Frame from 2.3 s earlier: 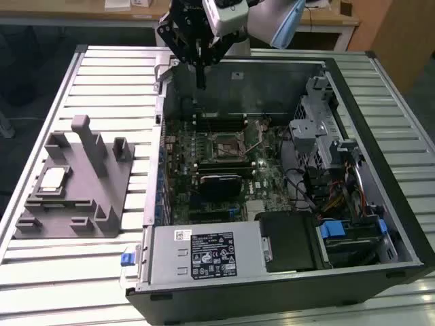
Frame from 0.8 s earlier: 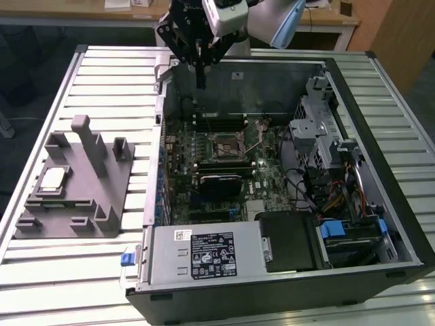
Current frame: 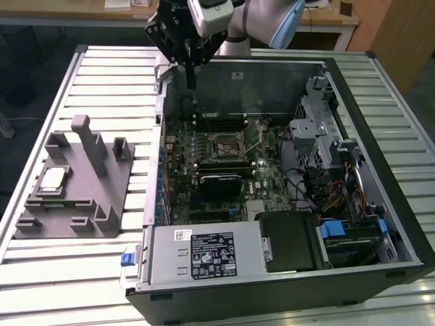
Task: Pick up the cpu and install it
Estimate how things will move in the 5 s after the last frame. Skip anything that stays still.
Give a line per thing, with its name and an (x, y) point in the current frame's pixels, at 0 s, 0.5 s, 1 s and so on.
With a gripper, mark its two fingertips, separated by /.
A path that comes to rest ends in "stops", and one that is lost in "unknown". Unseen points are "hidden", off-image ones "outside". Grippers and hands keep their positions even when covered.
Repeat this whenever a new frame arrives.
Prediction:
black robot gripper: (189, 89)/(194, 89) (177, 89)/(182, 89) (165, 90)/(170, 89) (156, 90)/(161, 89) (144, 91)/(149, 90) (136, 91)/(141, 91) (128, 92)/(133, 92) (121, 93)/(126, 92) (114, 93)/(119, 93) (107, 94)/(112, 94) (101, 95)/(106, 95)

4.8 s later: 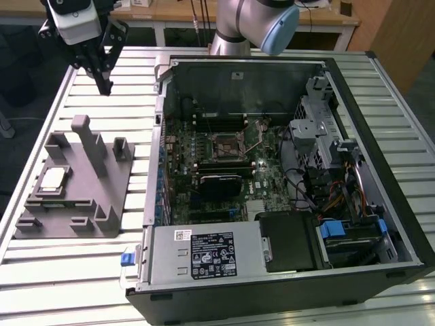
black robot gripper: (103, 94)/(108, 94) (98, 97)/(103, 97) (93, 99)/(97, 99) (87, 102)/(92, 102) (82, 105)/(86, 105) (75, 108)/(80, 108) (69, 111)/(74, 111) (63, 115)/(68, 115) (59, 121)/(64, 121) (51, 127)/(56, 127) (46, 130)/(50, 130)

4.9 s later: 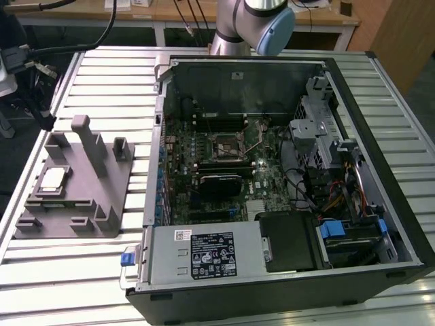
black robot gripper: (46, 130)/(50, 130) (44, 133)/(49, 133) (42, 137)/(47, 137) (41, 137)/(46, 137) (41, 137)/(46, 137) (40, 138)/(45, 138) (40, 141)/(44, 141) (39, 144)/(44, 144) (38, 147)/(43, 147) (38, 151)/(42, 151) (39, 154)/(43, 154)

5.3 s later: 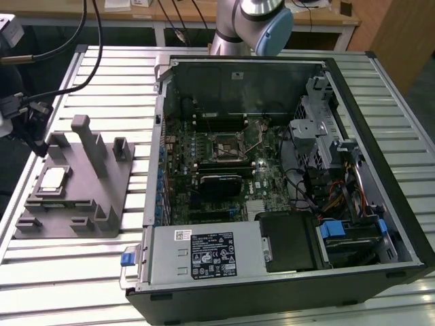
black robot gripper: (39, 156)/(44, 156) (39, 159)/(44, 159) (39, 161)/(44, 161) (38, 163)/(43, 163) (38, 165)/(43, 165) (38, 168)/(43, 168) (39, 172)/(44, 172) (40, 175)/(45, 175) (41, 178)/(46, 178) (43, 180)/(48, 180) (44, 181)/(49, 181)

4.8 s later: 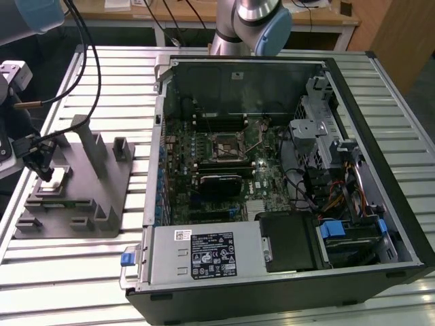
black robot gripper: (44, 181)/(49, 181) (44, 181)/(50, 181) (43, 181)/(51, 182) (42, 181)/(52, 182) (40, 181)/(55, 183) (36, 181)/(59, 182) (35, 181)/(61, 183) (35, 182)/(62, 184) (36, 183)/(63, 185) stops

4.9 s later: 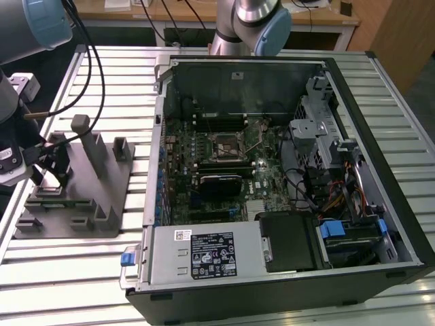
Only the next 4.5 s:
silver square CPU: (53, 179) (53, 179) (53, 179) (53, 179) (52, 177) (51, 176) (50, 175) (47, 171) (44, 167) (42, 164)
black robot gripper: (38, 185)/(64, 186) (39, 185)/(64, 187) (39, 185)/(64, 187) (40, 185)/(64, 187) (39, 184)/(63, 185) (38, 183)/(61, 184) (37, 181)/(60, 182) (34, 177)/(58, 178) (31, 174)/(55, 175) (28, 170)/(53, 171)

